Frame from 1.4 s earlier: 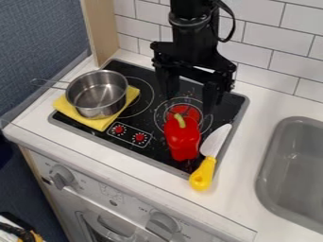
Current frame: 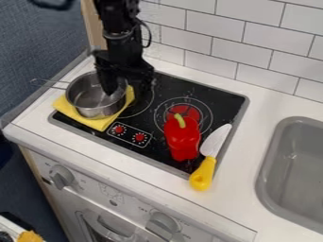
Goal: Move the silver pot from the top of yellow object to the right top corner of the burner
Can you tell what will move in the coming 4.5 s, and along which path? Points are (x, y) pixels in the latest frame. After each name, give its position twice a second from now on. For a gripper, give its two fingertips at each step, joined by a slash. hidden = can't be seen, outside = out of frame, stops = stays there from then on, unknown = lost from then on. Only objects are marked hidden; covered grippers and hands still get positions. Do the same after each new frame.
silver pot: (96, 94) (96, 94) (102, 94) (134, 91) (166, 87) (198, 83) (213, 88) (219, 93) stops
black gripper: (110, 94)/(140, 101) (112, 101)/(140, 104) (122, 103)/(129, 104) (153, 100)/(160, 101) (184, 97)/(191, 99) (216, 94)/(222, 97) (230, 100)/(237, 104) (235, 104)/(247, 112) (228, 102)/(256, 116) (212, 98)/(247, 113)

